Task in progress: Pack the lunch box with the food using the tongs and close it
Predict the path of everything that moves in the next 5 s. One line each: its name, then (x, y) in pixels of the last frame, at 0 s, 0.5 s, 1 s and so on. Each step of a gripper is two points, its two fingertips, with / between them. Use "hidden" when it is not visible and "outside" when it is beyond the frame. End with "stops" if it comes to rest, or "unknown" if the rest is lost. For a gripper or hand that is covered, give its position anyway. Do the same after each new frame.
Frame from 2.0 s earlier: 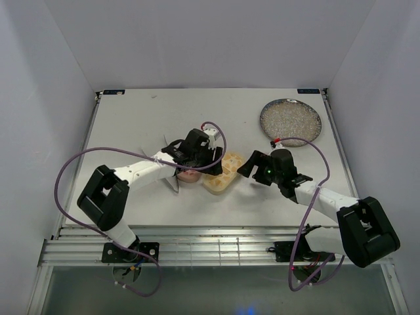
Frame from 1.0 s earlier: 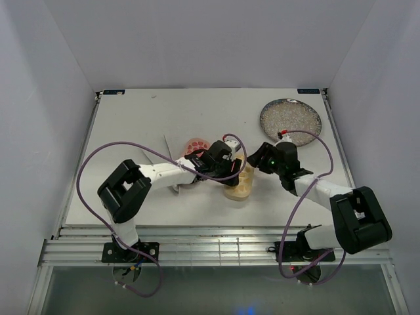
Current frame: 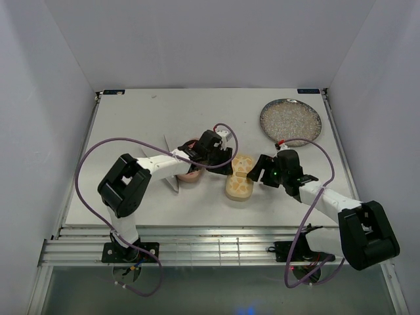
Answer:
yellow patterned lunch box tier: (240, 178) (240, 178) (240, 178) (239, 177) (238, 177) (237, 175) (236, 173) (235, 172) (219, 167) (197, 159) (194, 158)
robot's left gripper: (223, 170)/(232, 172) (229, 170)/(231, 170) (229, 169)/(230, 169) (228, 168)/(230, 169) (227, 167)/(229, 168) (226, 166)/(228, 166) (224, 165)/(225, 165) (220, 153)/(227, 154) (177, 134)/(185, 133) (170, 134)/(177, 131) (170, 139)/(178, 136)
robot's right gripper: (248, 175)/(260, 179) (244, 175)/(257, 180) (243, 176)/(256, 181) (241, 176)/(254, 182) (238, 175)/(250, 181) (237, 175)/(246, 181) (239, 172)/(244, 177) (239, 173)/(244, 177) (228, 165)/(233, 168) (200, 158)/(206, 162) (196, 154)/(202, 159)

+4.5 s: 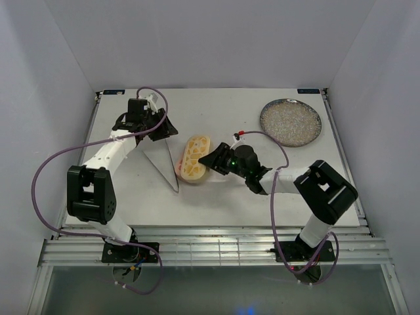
robot's left gripper: (170, 135)/(177, 132) (170, 139)/(178, 136) (172, 138)/(180, 135) (173, 138)/(181, 135) (173, 138)/(181, 135) (175, 137)/(183, 134) (176, 138)/(183, 135) (177, 139)/(185, 136) (182, 140)/(189, 137) stops
robot's right gripper: (200, 159)/(206, 162) (196, 154)/(202, 159) (195, 157)/(204, 163) (193, 157)/(204, 162) (194, 158)/(207, 163) (195, 160)/(208, 163) (190, 162)/(202, 164) (188, 163)/(200, 166) (192, 159)/(203, 162) (194, 158)/(203, 160) (196, 154)/(205, 156)

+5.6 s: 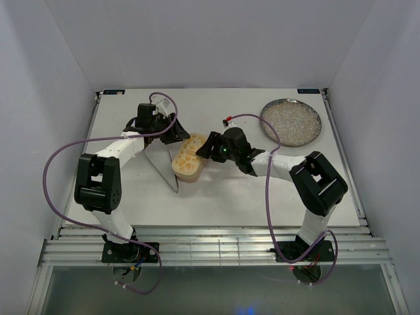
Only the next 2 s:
robot's left gripper: (183, 139)/(190, 136) (185, 136)/(192, 134) (183, 128)/(191, 125) (166, 110)/(183, 105) (169, 142)/(185, 146)
robot's right gripper: (197, 152)/(206, 154) (199, 151)/(207, 154) (201, 149)/(210, 152) (222, 152)/(239, 154) (258, 155)/(278, 158)

